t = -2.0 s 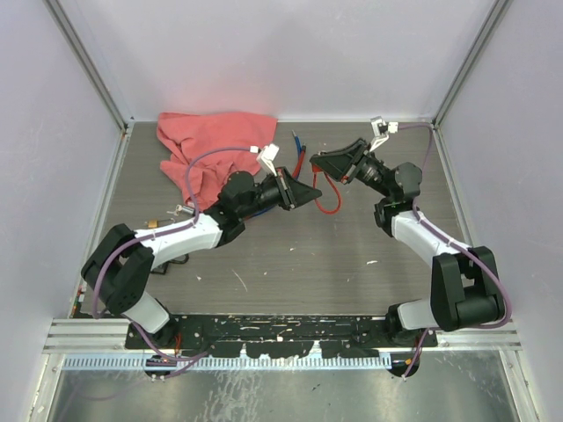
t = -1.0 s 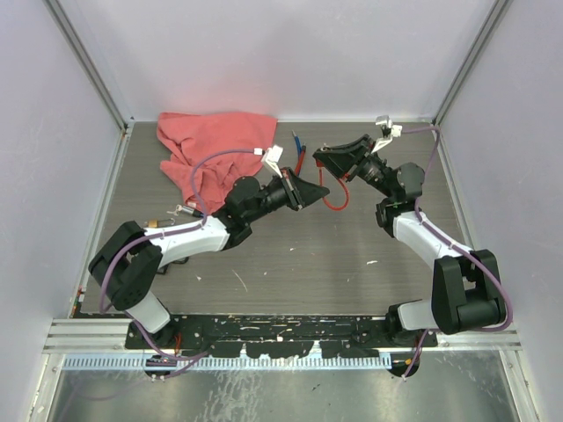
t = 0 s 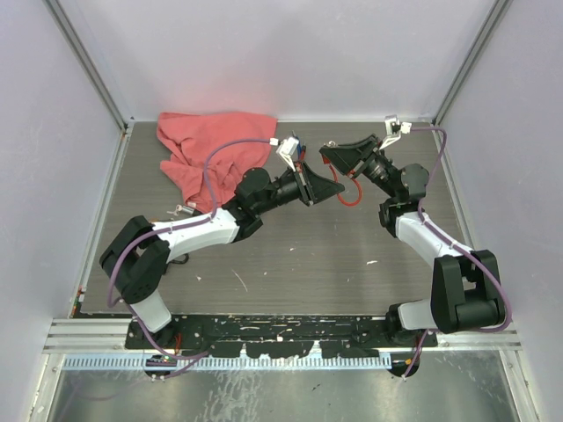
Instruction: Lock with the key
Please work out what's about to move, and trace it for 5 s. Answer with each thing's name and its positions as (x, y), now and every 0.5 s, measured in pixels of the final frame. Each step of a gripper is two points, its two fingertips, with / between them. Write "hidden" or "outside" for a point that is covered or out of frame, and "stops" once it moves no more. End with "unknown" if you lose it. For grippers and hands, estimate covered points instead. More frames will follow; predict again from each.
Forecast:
red cable padlock with key: (340, 175) (335, 178) (333, 178) (323, 188) (313, 170) (311, 166) (308, 173) (305, 185) (300, 195) stops
robot's left gripper: (341, 182)/(341, 182) (331, 183)/(332, 183) (328, 182)/(328, 182) (313, 192)/(313, 192) (310, 178)/(310, 179) (308, 177)/(308, 178) (305, 181)/(305, 182) (297, 194)/(298, 194) (293, 203)/(294, 204) stops
robot's right gripper: (320, 149)/(322, 147) (320, 153)/(321, 151) (321, 154)/(323, 151) (315, 170)/(317, 166) (312, 194)/(314, 185) (315, 197)/(316, 185) (318, 188)/(317, 175) (318, 178)/(318, 160) (315, 201)/(316, 181) (300, 202)/(300, 192) (295, 191)/(295, 185)

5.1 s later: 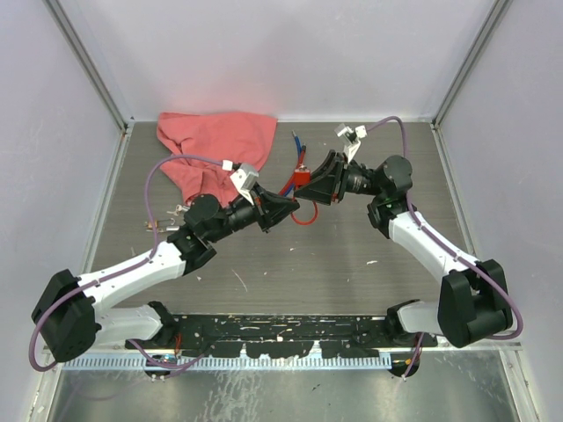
red cable padlock with key: (304, 193) (302, 191) (301, 189) (301, 188) (302, 187) (306, 189) (307, 190) (306, 193) (293, 205) (282, 216) (282, 223)
robot's left gripper: (298, 202)/(298, 202) (298, 202)/(299, 202) (296, 198)/(296, 198) (296, 198)/(296, 198) (299, 199)/(300, 199) (295, 194)/(303, 201) (308, 197)/(311, 200) (310, 201)/(310, 201) (290, 208)/(291, 208) (278, 223)/(279, 223) (284, 233)/(284, 233)
robot's right gripper: (294, 191)/(293, 186) (292, 191)/(292, 188) (294, 193)/(294, 184) (293, 189)/(293, 184) (291, 186)/(291, 185) (296, 186)/(296, 185) (297, 187)/(296, 186) (298, 194)/(297, 187) (308, 203)/(311, 180) (320, 209)/(324, 188) (307, 210)/(312, 200)

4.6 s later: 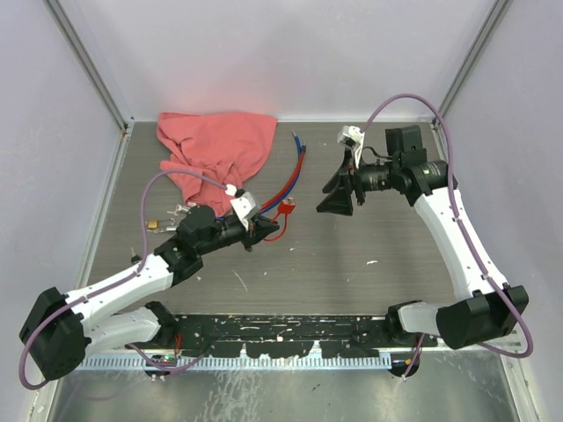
red cable padlock with key: (280, 219) (282, 225) (285, 231) (287, 235) (287, 236) (287, 236) (291, 245) (293, 249) stops
robot's left gripper: (278, 224)/(278, 225) (284, 233)/(284, 234) (285, 236)/(285, 237) (284, 239)/(285, 240) (284, 240)/(284, 241) (283, 240)/(284, 241) (288, 252)/(288, 253) (291, 262)/(292, 263) stops
robot's right gripper: (317, 208)/(322, 191) (305, 213)/(311, 204) (302, 216)/(306, 211) (301, 217)/(304, 213) (301, 219)/(304, 214) (302, 218)/(302, 217) (309, 232)/(309, 231) (314, 243)/(313, 240) (325, 242)/(320, 220) (315, 246)/(313, 231) (313, 243)/(313, 233)

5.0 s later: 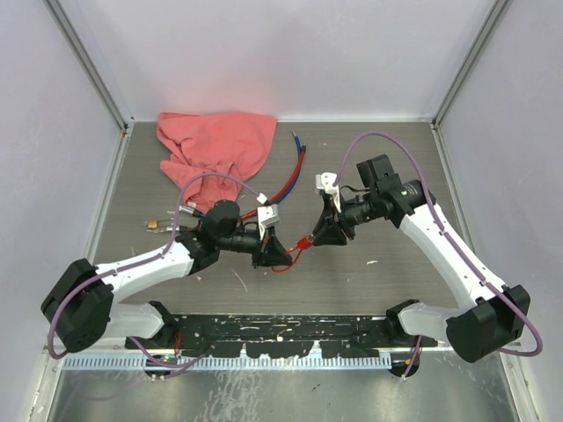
robot's right gripper: (313, 243)/(313, 234) (314, 239)/(314, 239) (316, 241)/(316, 241) (319, 234)/(318, 229) (325, 236)/(322, 217) (326, 246)/(322, 222) (318, 242)/(313, 221) (314, 235)/(311, 224) (312, 231)/(312, 230) (314, 229)/(314, 228) (318, 219)/(318, 219)

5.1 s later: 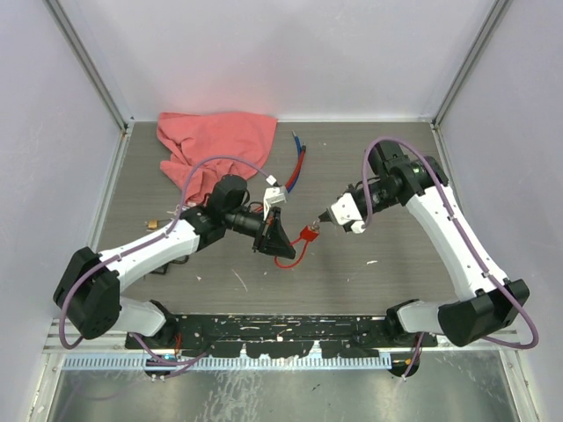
red cable padlock with key: (298, 244) (286, 235) hidden (278, 249) (281, 251) (282, 251) (283, 252) (281, 252) stops
robot's left gripper: (295, 254)/(295, 255) (282, 237)/(282, 238) (256, 237)/(256, 238) (268, 254)/(268, 255) (272, 255)/(272, 256) (273, 257)/(273, 258) (277, 258)/(277, 259) (280, 262)/(280, 262) (272, 261)/(273, 262) stops
robot's right gripper: (320, 219)/(319, 218) (331, 229)/(327, 223) (320, 247)/(316, 233) (311, 242)/(308, 227) (307, 252)/(303, 238) (304, 248)/(303, 243) (306, 244)/(305, 240) (309, 240)/(307, 237) (305, 243)/(305, 243) (310, 247)/(307, 229) (302, 241)/(300, 234)

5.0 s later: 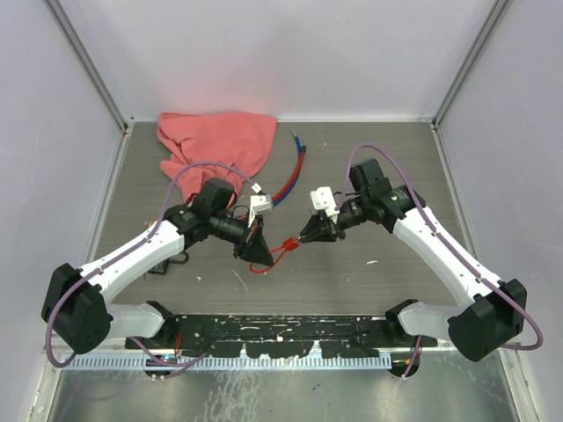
red cable padlock with key: (278, 253) (280, 257) (281, 259) (283, 257) (287, 254) (290, 251) (290, 251) (289, 251) (288, 252) (286, 253) (284, 256)
robot's left gripper: (273, 262)/(273, 262) (275, 267)/(275, 267) (275, 269)/(275, 270) (279, 265)/(279, 266) (279, 253)/(281, 265) (281, 246)/(292, 274) (286, 250)/(294, 268) (288, 252)/(291, 262) (291, 257)/(292, 259) (290, 258)/(290, 259) (286, 260)/(286, 261)
robot's right gripper: (301, 240)/(300, 235) (304, 245)/(304, 244) (308, 257)/(299, 228) (297, 261)/(291, 244) (295, 255)/(293, 248) (296, 251)/(294, 244) (296, 250)/(294, 243) (296, 250)/(294, 243) (296, 250)/(294, 243) (300, 251)/(297, 234) (309, 239)/(308, 225)

